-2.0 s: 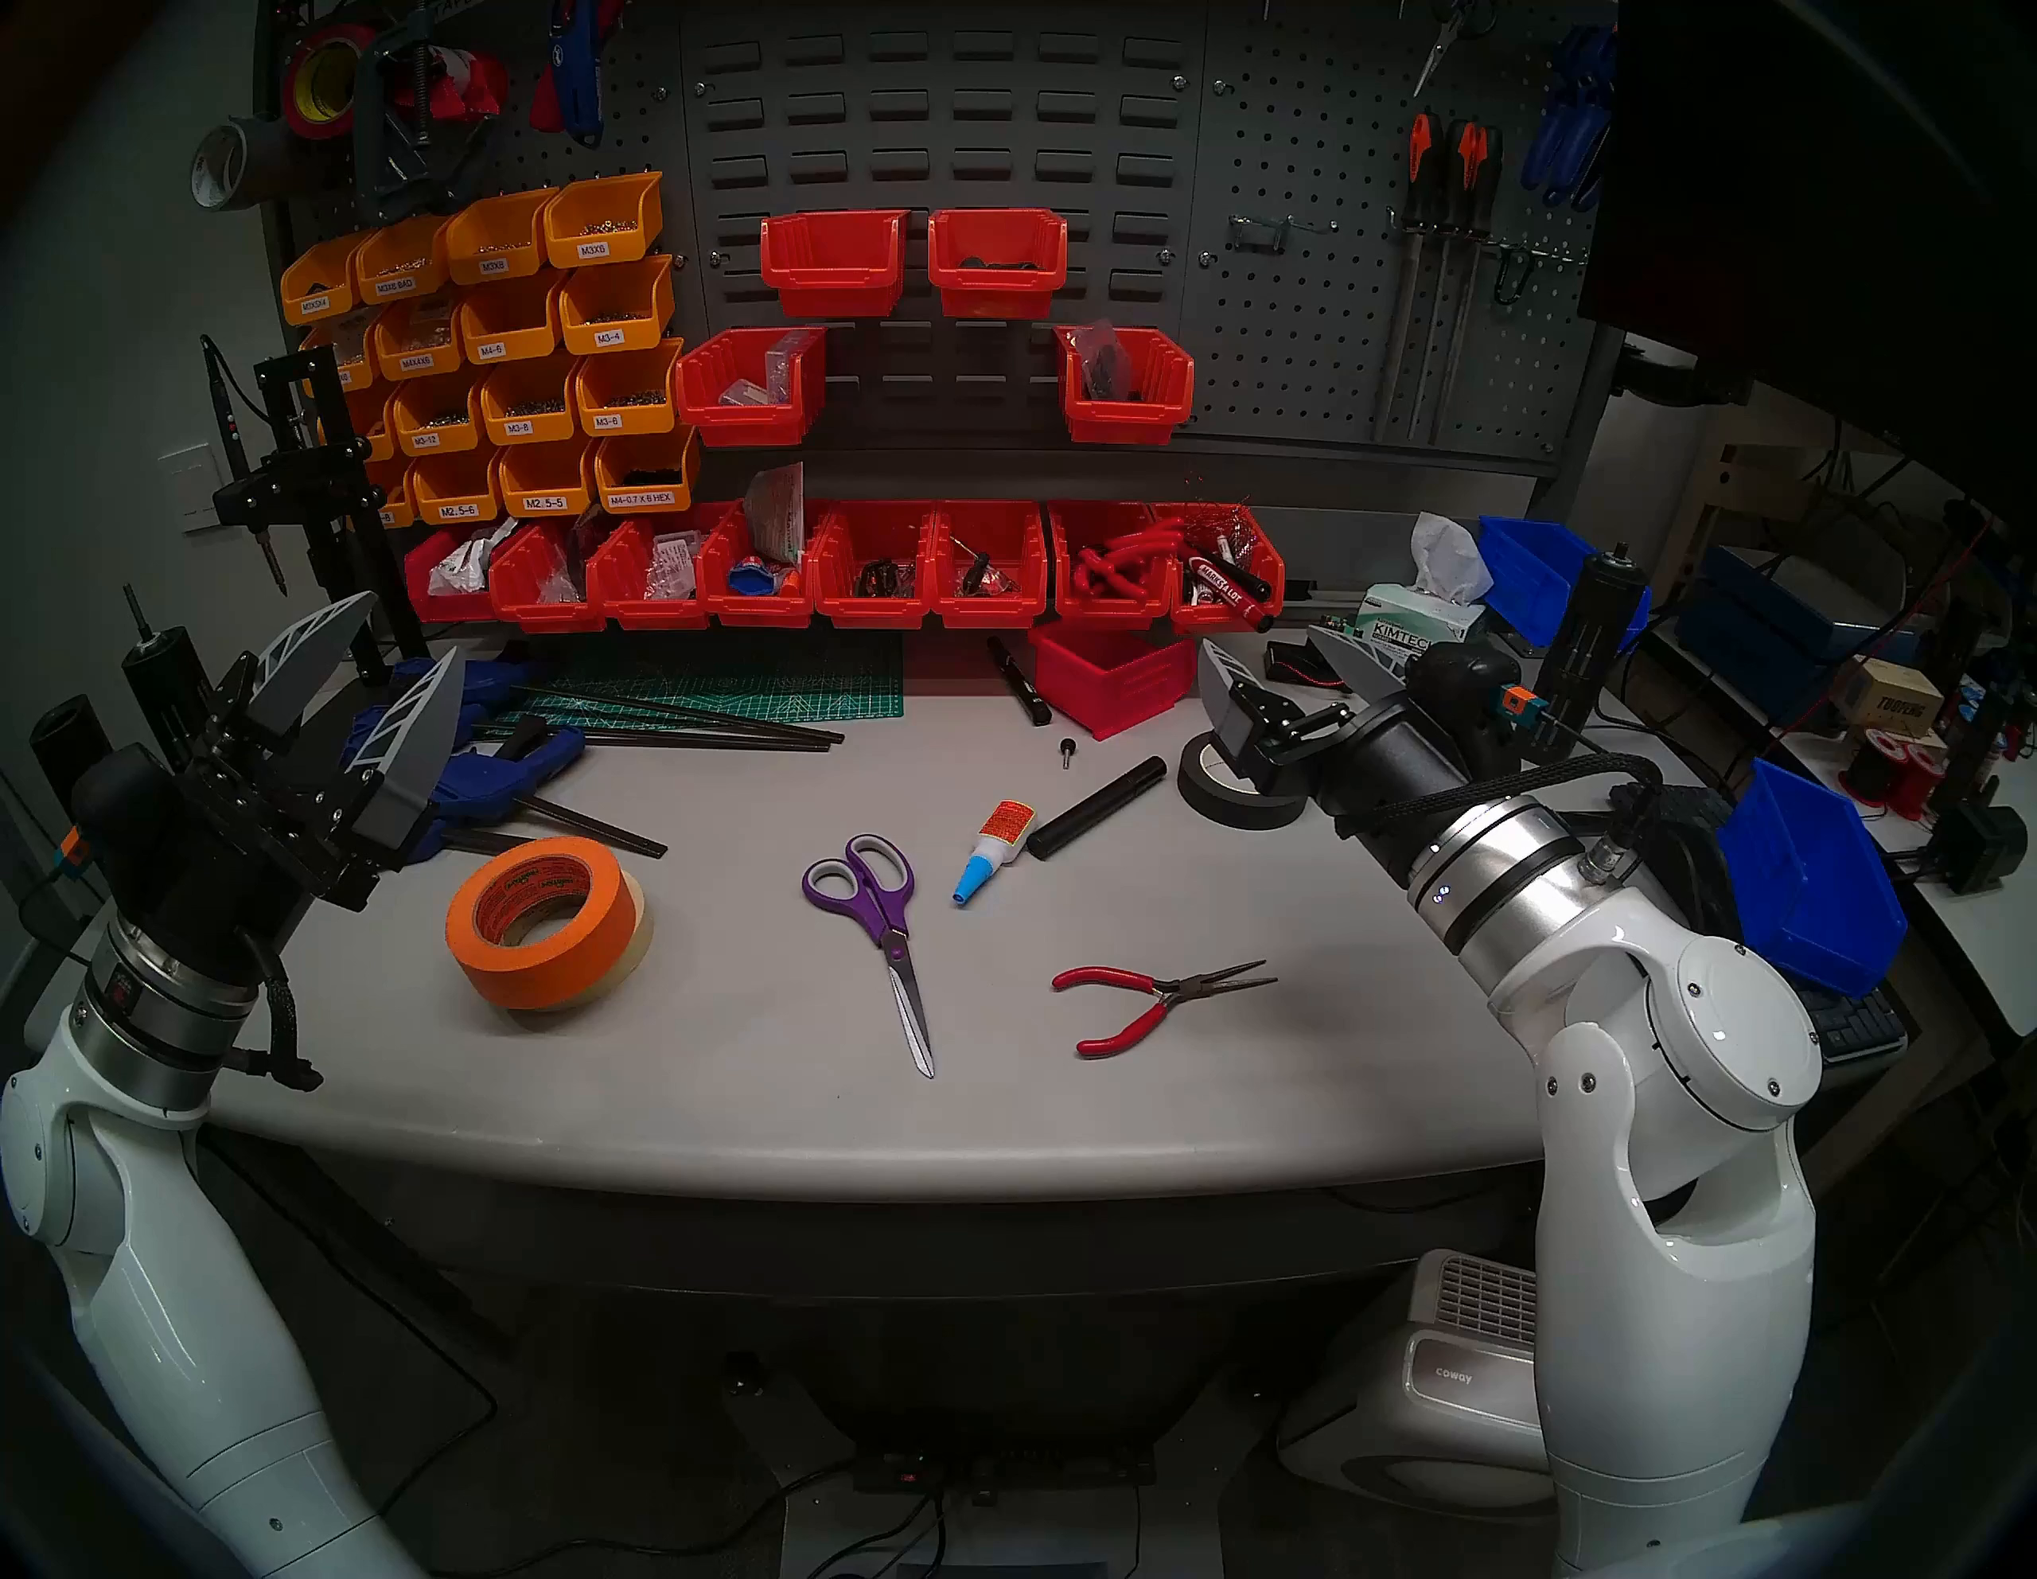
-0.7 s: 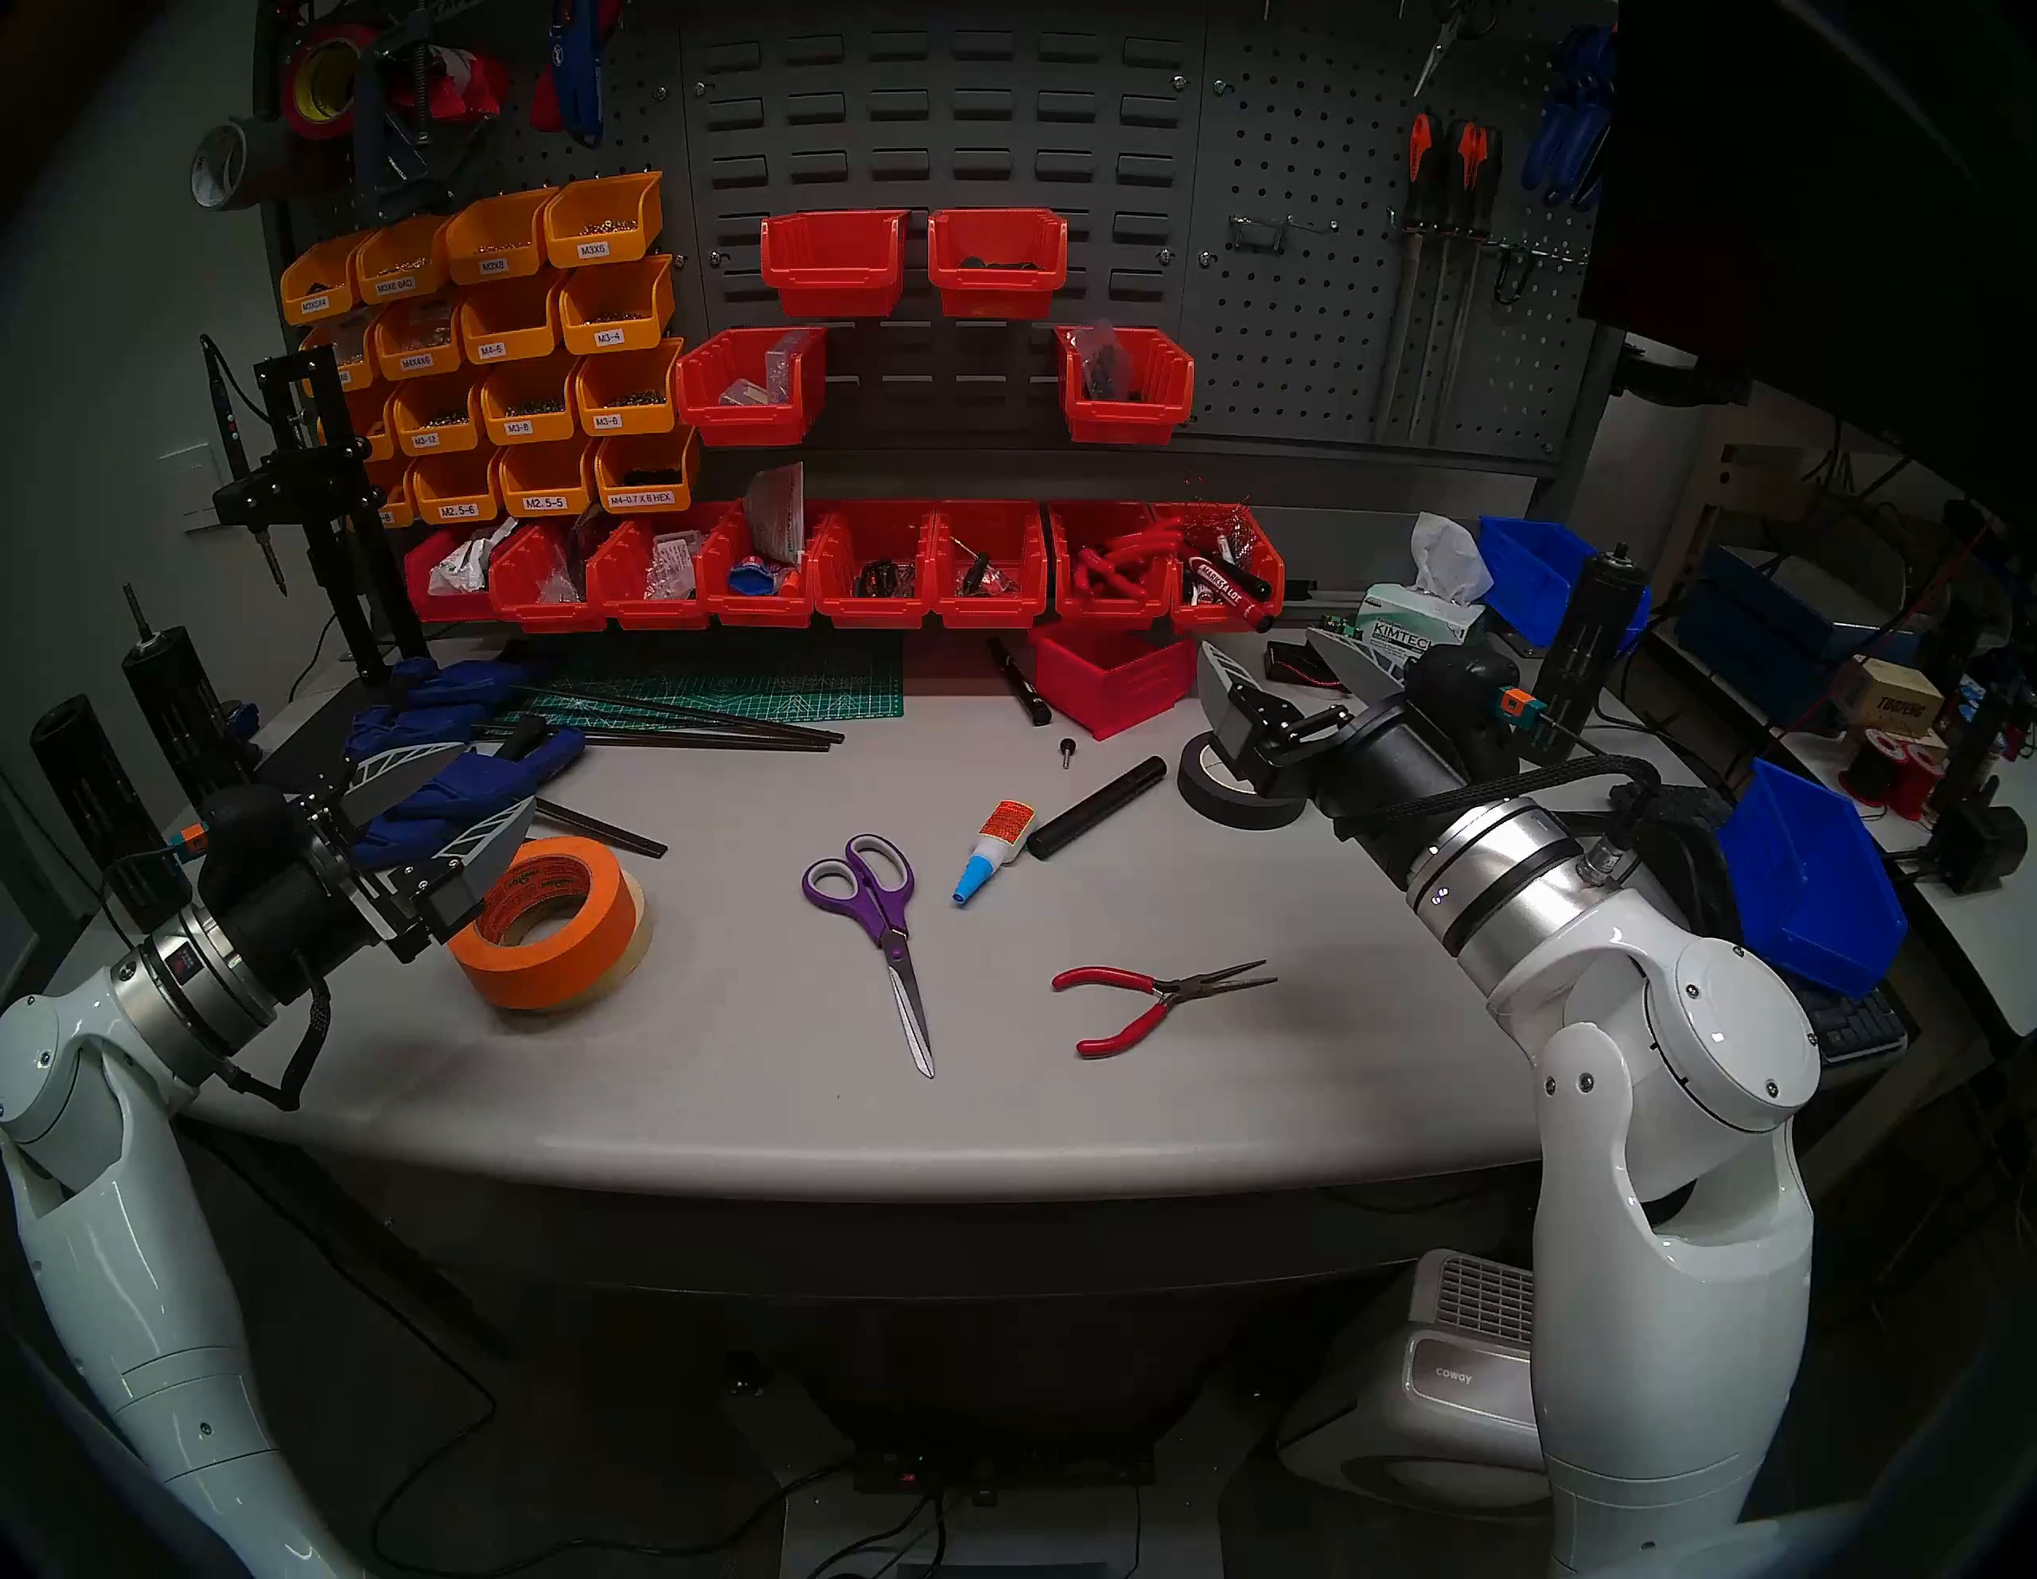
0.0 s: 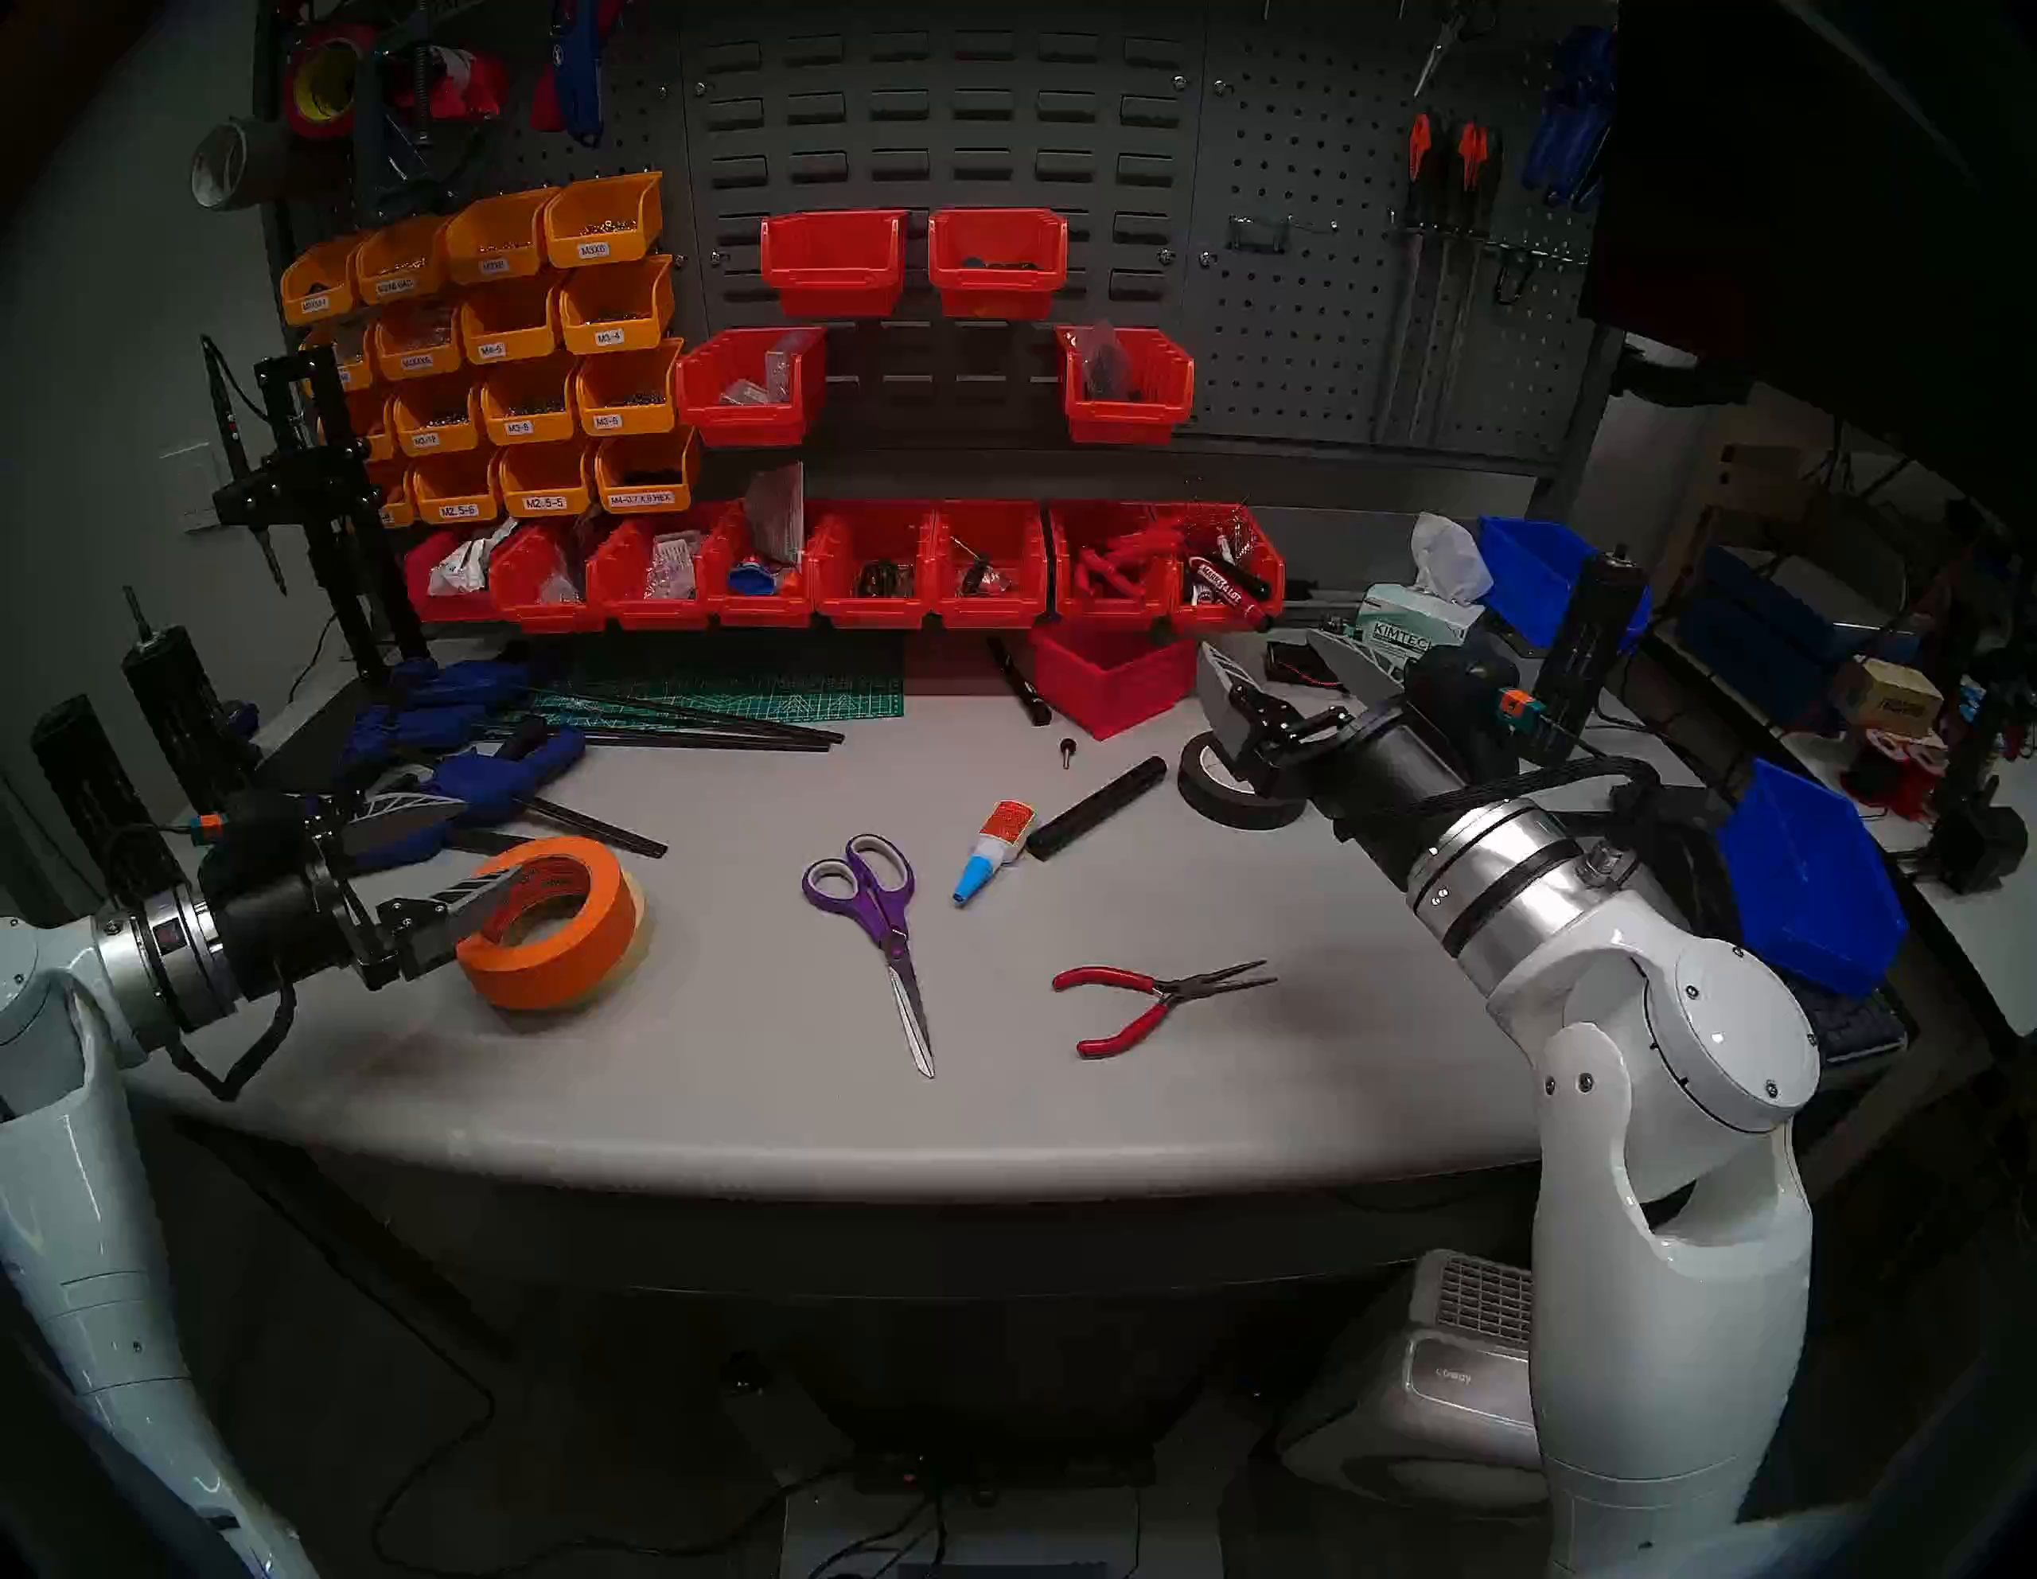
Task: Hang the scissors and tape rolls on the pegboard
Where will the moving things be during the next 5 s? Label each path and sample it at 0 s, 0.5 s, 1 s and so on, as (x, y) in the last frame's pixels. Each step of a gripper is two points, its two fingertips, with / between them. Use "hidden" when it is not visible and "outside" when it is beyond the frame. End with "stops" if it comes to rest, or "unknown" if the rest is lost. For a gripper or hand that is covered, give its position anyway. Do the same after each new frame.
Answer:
robot's left gripper: (407, 826)/(458, 893) (436, 831)/(477, 899) (444, 804)/(484, 870) (433, 742)/(474, 811) (446, 787)/(479, 859) (457, 836)/(468, 918) (479, 779)/(487, 858) (499, 782)/(510, 858) (486, 788)/(498, 863) (483, 804)/(492, 881) (500, 827)/(505, 877)

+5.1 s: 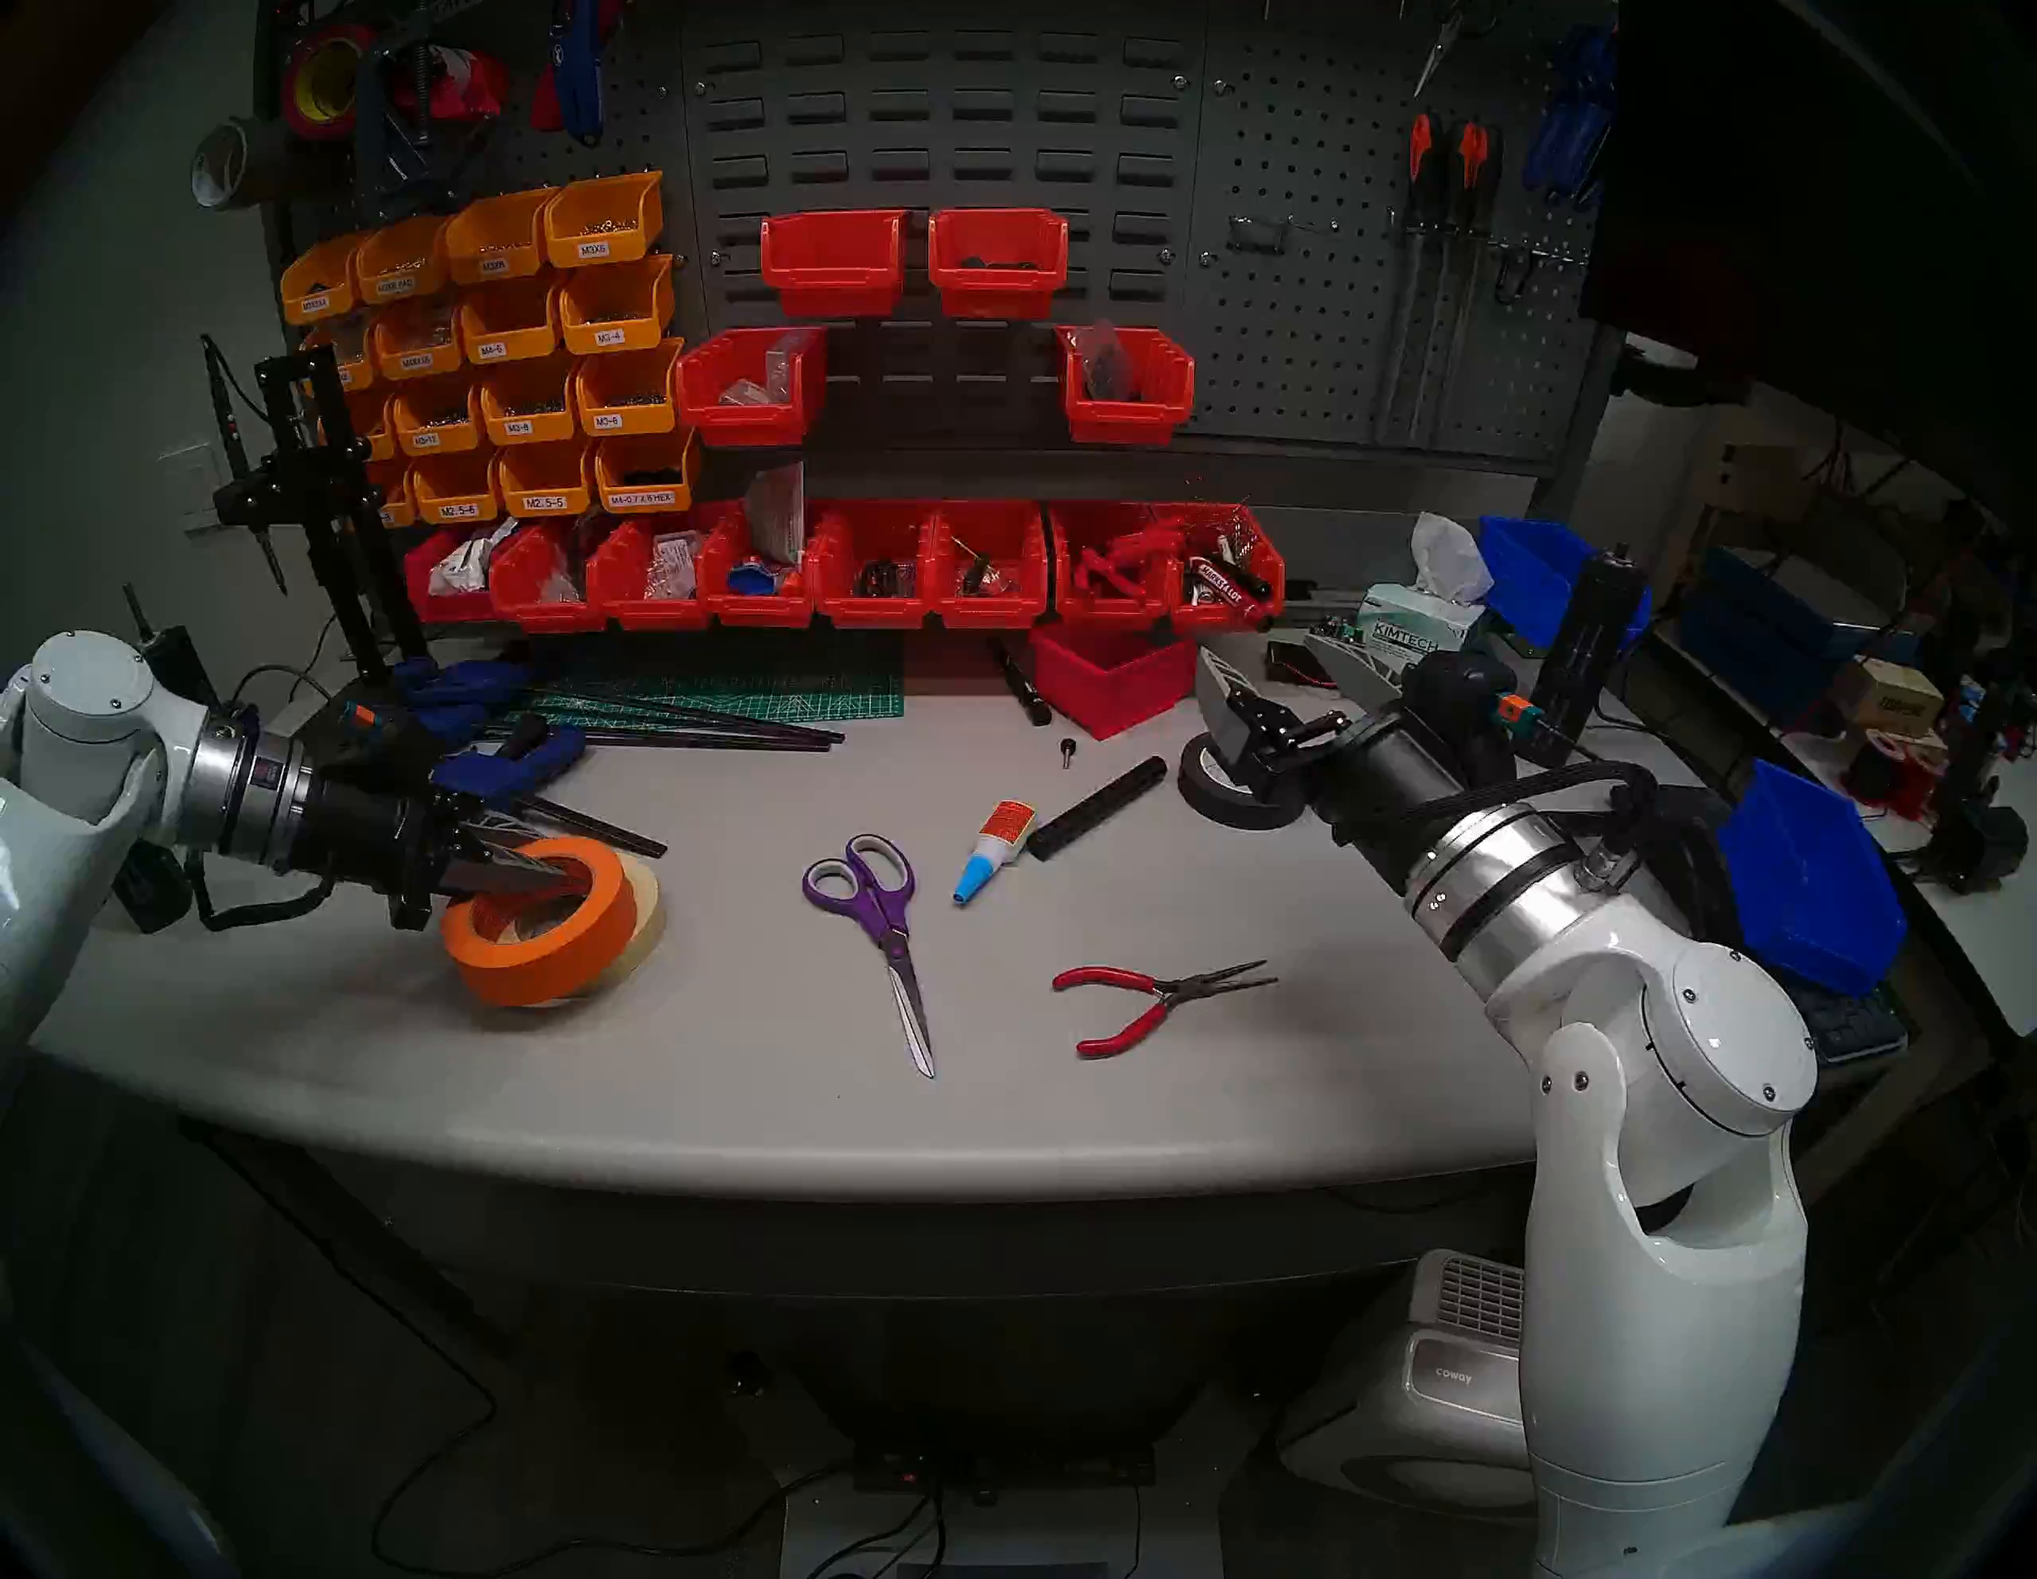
orange tape roll: (538, 920) (547, 910) (563, 869) (587, 710) (631, 556) (670, 481) (703, 466) (737, 504) (773, 515) (812, 513) (857, 483)
robot's left gripper: (502, 829)/(507, 867) (509, 831)/(511, 844) (501, 766)/(501, 774) (510, 604)/(511, 612) (522, 469)/(527, 477) (543, 384)/(552, 392) (571, 437)/(582, 446) (628, 485)/(640, 494) (643, 493)/(654, 502) (714, 486)/(726, 494) (752, 453)/(763, 461)
robot's right gripper: (1347, 684)/(1247, 700) (1347, 685)/(1246, 701) (1346, 685)/(1246, 701) (1346, 686)/(1246, 701) (1346, 686)/(1246, 701) (1346, 686)/(1246, 701) (1346, 686)/(1246, 701) (1344, 683)/(1243, 700) (1251, 641)/(1154, 660) (1197, 581)/(1103, 598) (1135, 535)/(1052, 558)

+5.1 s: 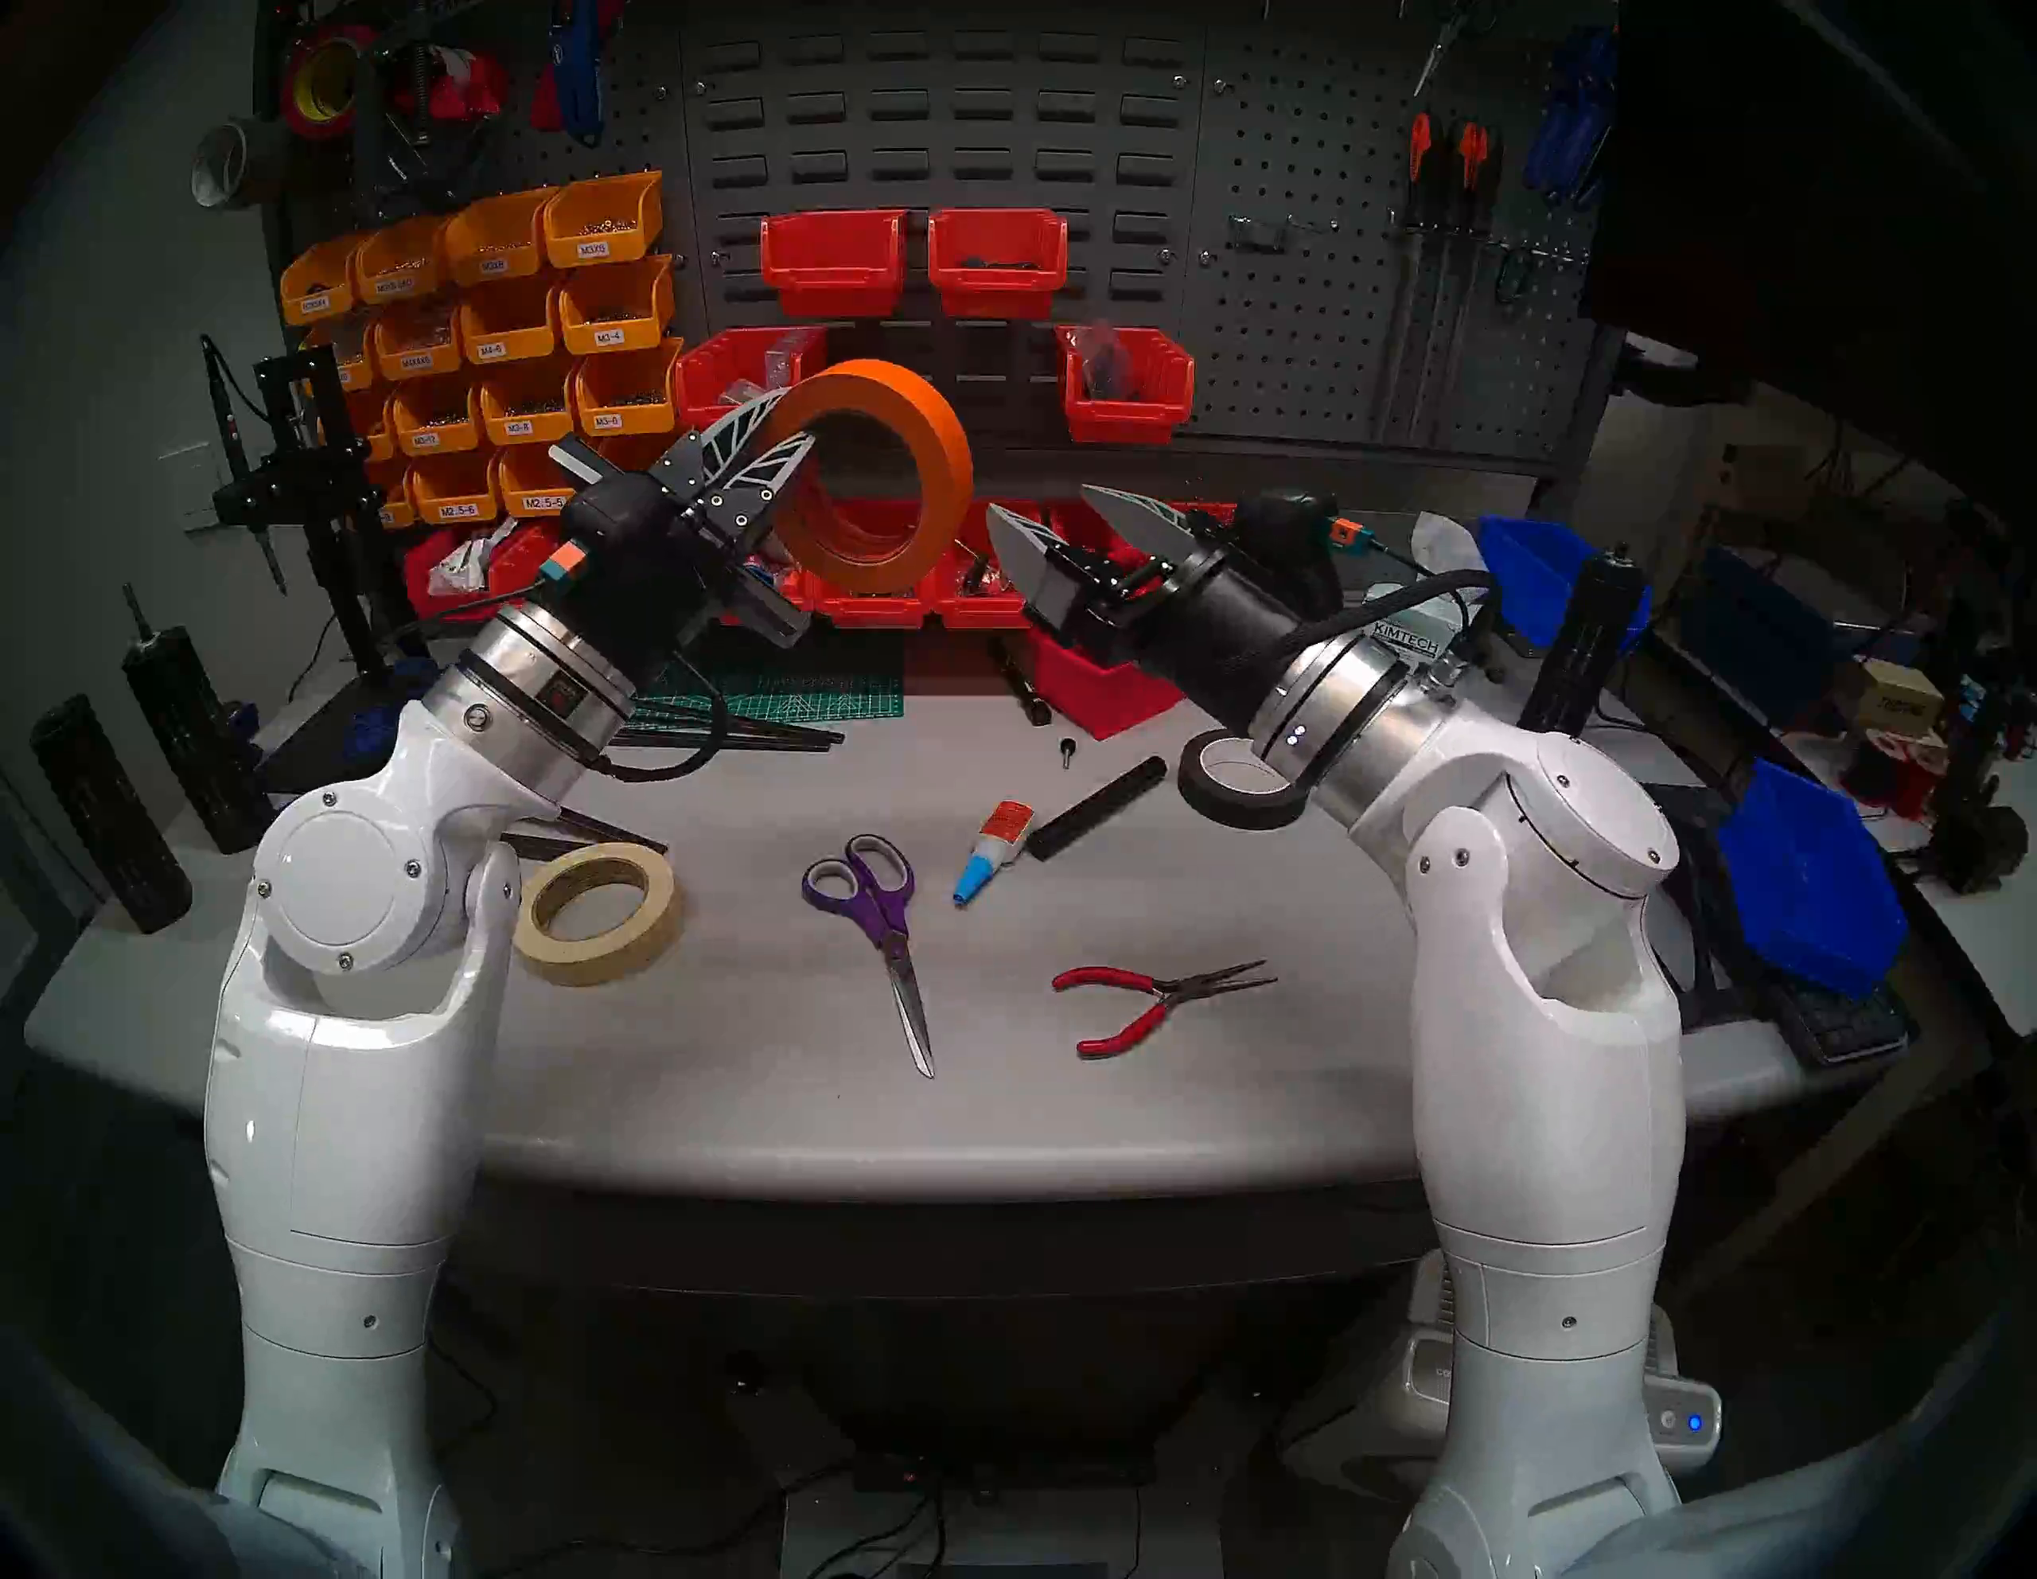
orange tape roll: (866, 477) (847, 465) (857, 457) (869, 443) (884, 452) (894, 477) (900, 478) (930, 496) (973, 497) (1084, 476) (1197, 436)
robot's left gripper: (748, 447)/(760, 456) (736, 437)/(748, 445) (748, 429)/(759, 437) (751, 410)/(763, 420) (764, 433)/(776, 442) (777, 452)/(789, 462) (757, 460)/(769, 470) (740, 476)/(745, 480) (722, 452)/(727, 456) (602, 436)/(641, 447) (567, 462)/(690, 501)
robot's right gripper: (1135, 529)/(1056, 554) (1148, 534)/(1078, 570) (1101, 539)/(1024, 580) (1063, 515)/(975, 556) (1051, 473)/(948, 514) (1060, 469)/(950, 514) (1081, 460)/(970, 509) (1045, 485)/(1021, 496) (1071, 488)/(1057, 494) (1200, 474)/(1187, 478) (1331, 428)/(1319, 430)

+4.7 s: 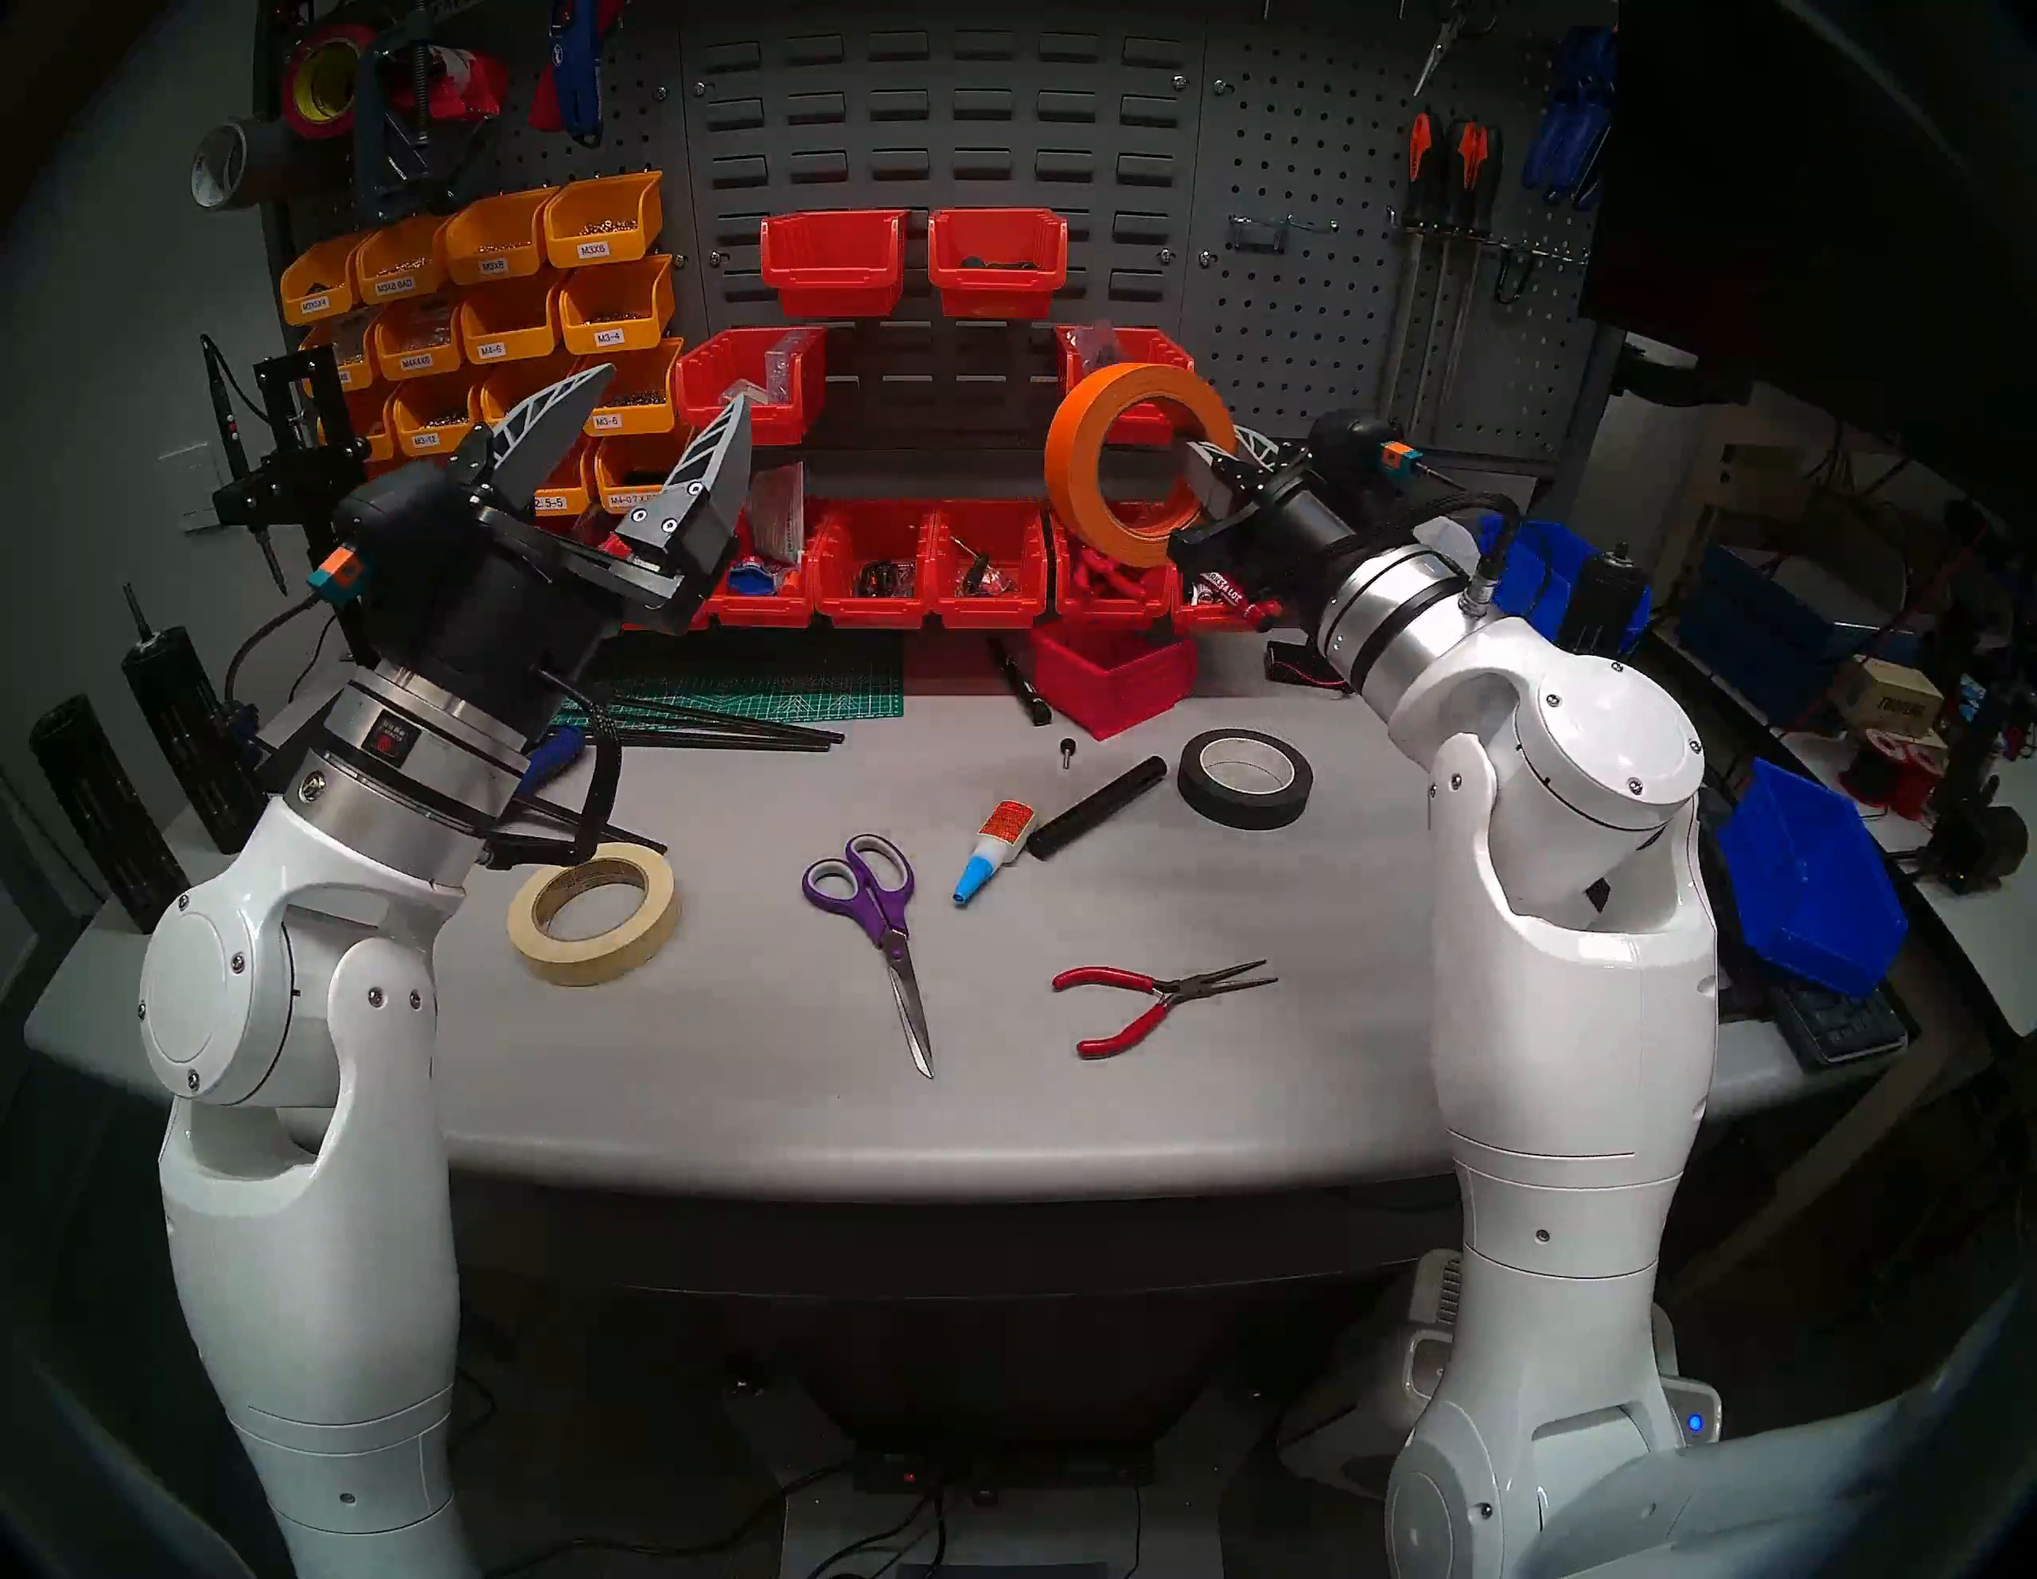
orange tape roll: (1143, 465) (1234, 417) (1299, 376) (1318, 325) (1324, 290) (1331, 265) (1343, 242) (1327, 242) (1324, 232) (1316, 237) (1309, 252)
robot's left gripper: (581, 441)/(671, 466) (558, 479)/(678, 517) (527, 519)/(641, 553) (506, 544)/(615, 570) (503, 563)/(608, 587) (491, 570)/(595, 593) (487, 568)/(589, 590) (468, 563)/(570, 584) (454, 559)/(556, 578) (441, 544)/(542, 562) (435, 533)/(535, 549)
robot's right gripper: (1258, 458)/(1246, 461) (1366, 407)/(1354, 409) (1390, 380)/(1379, 380) (1410, 334)/(1399, 334) (1412, 299)/(1401, 299) (1423, 271)/(1412, 270) (1428, 251)/(1417, 250) (1405, 255)/(1395, 254) (1405, 238)/(1395, 236) (1394, 244)/(1383, 243) (1383, 260)/(1373, 260)

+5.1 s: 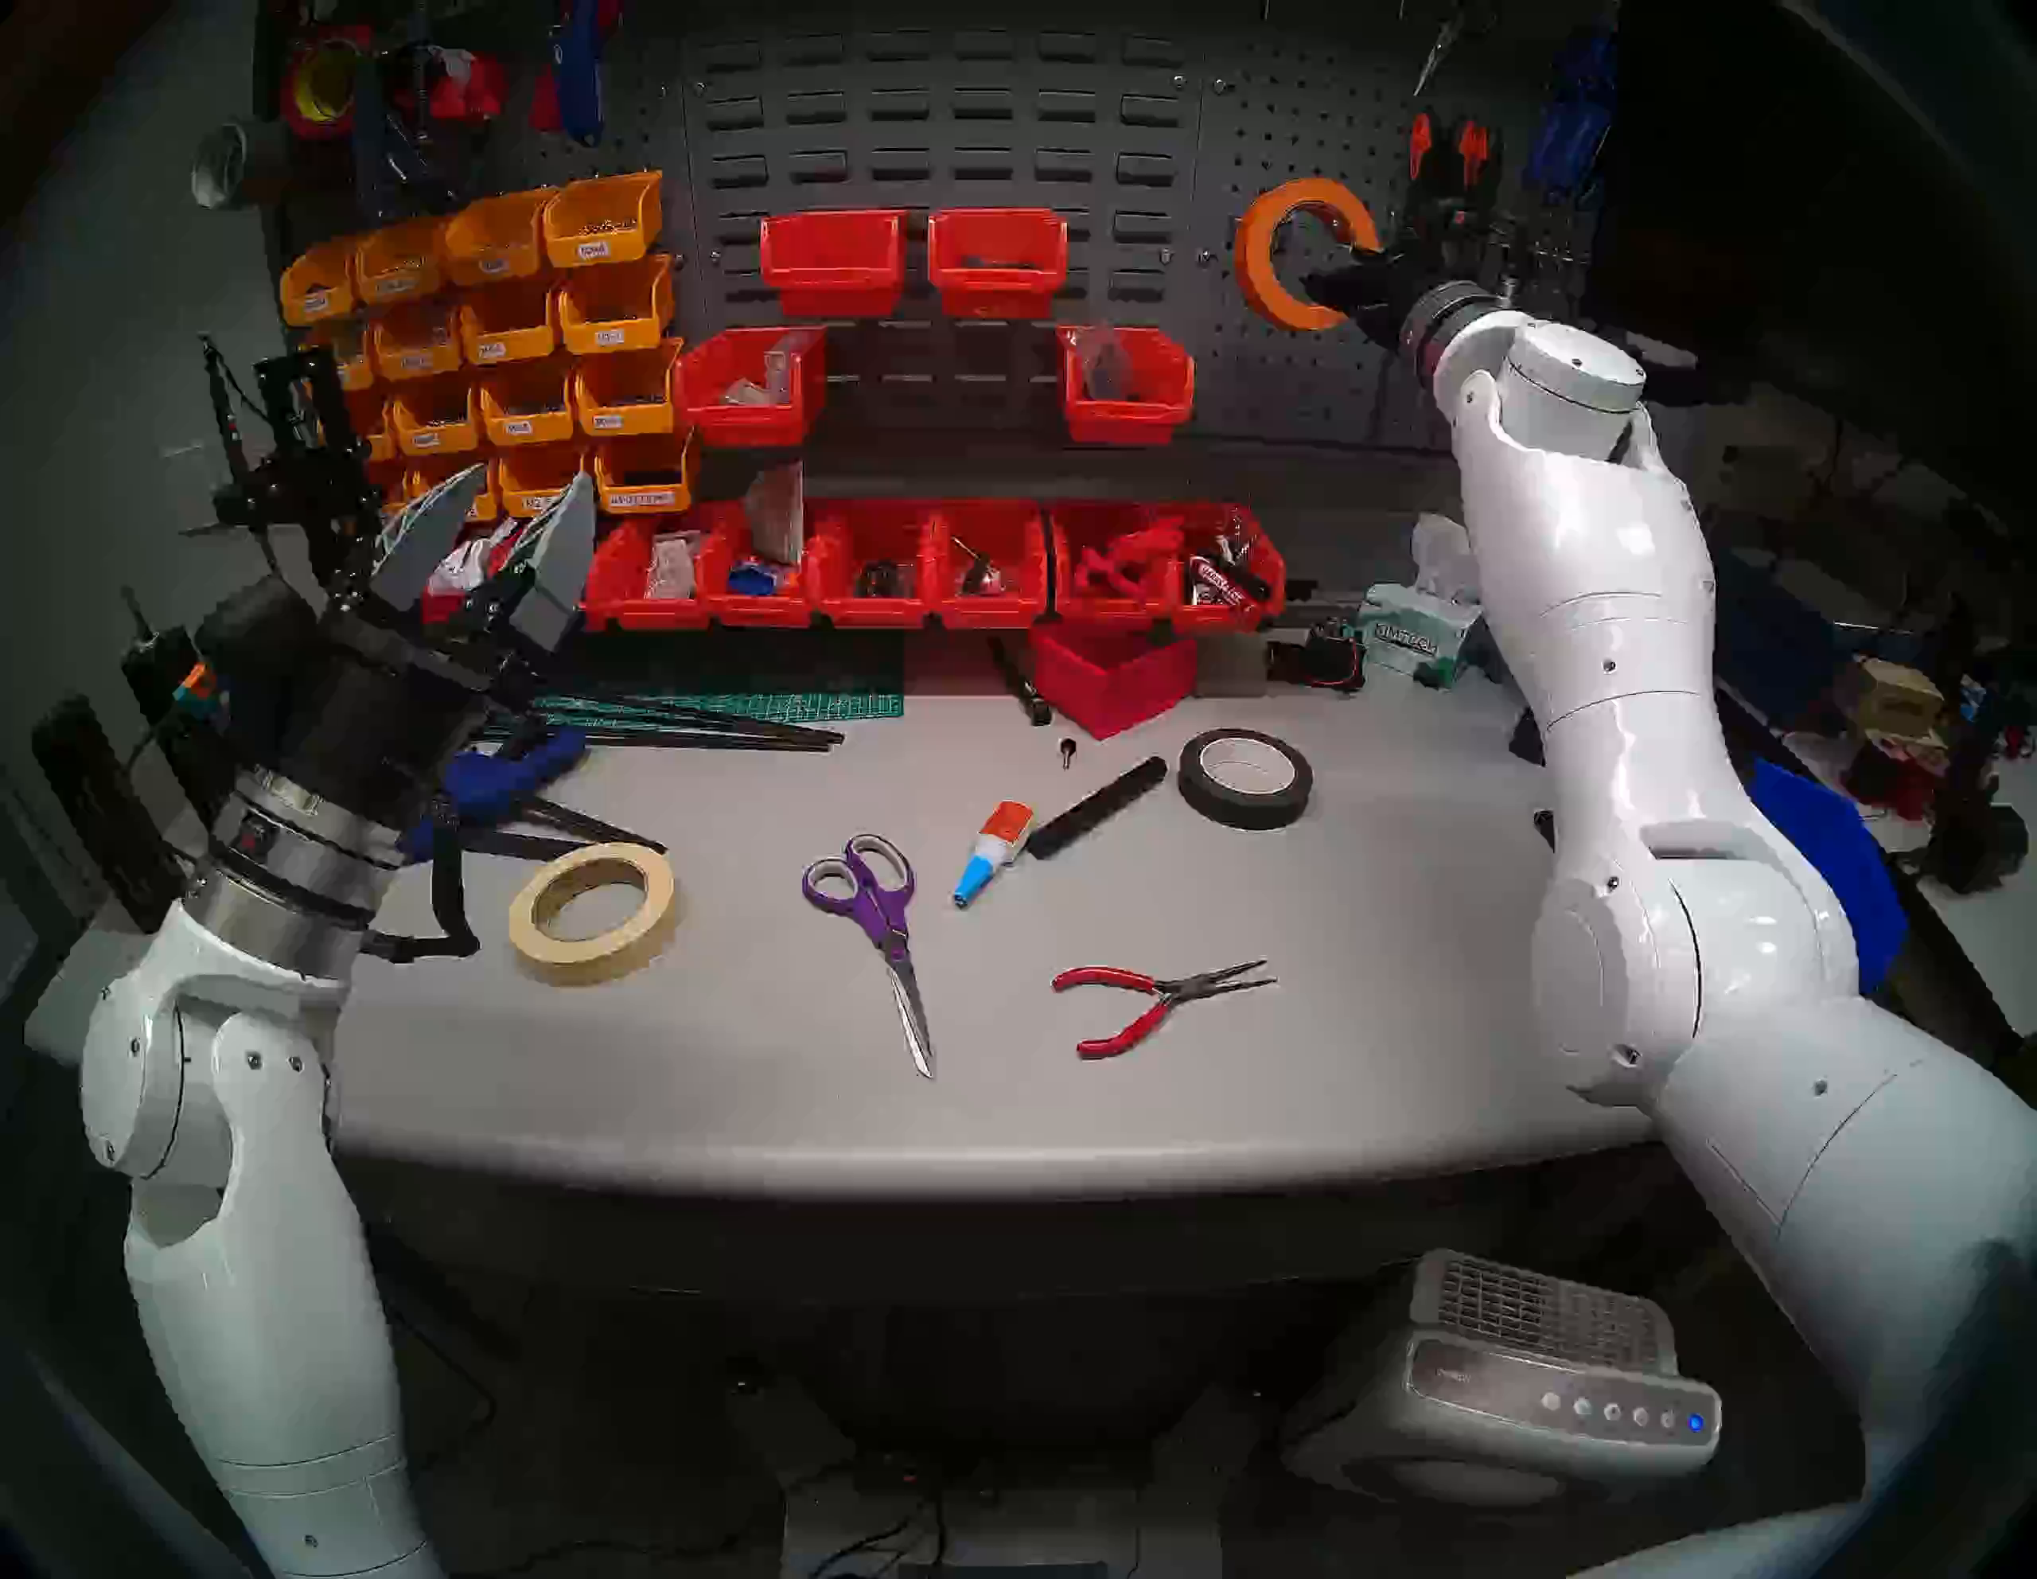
robot's left gripper: (434, 532)/(534, 548) (437, 529)/(536, 545) (455, 525)/(554, 542) (459, 520)/(559, 536) (466, 513)/(567, 530) (481, 516)/(583, 542) (469, 557)/(571, 596) (440, 616)/(541, 675) (415, 748)/(496, 828) (431, 864)/(476, 967) (473, 884)/(509, 987)
robot's right gripper: (1382, 259)/(1371, 258) (1373, 258)/(1364, 257) (1388, 246)/(1342, 244) (1416, 236)/(1333, 237) (1426, 300)/(1344, 304) (1413, 312)/(1334, 322) (1370, 356)/(1295, 378) (1334, 406)/(1264, 437) (1345, 427)/(1272, 458) (1369, 431)/(1288, 457) (1398, 450)/(1309, 471)

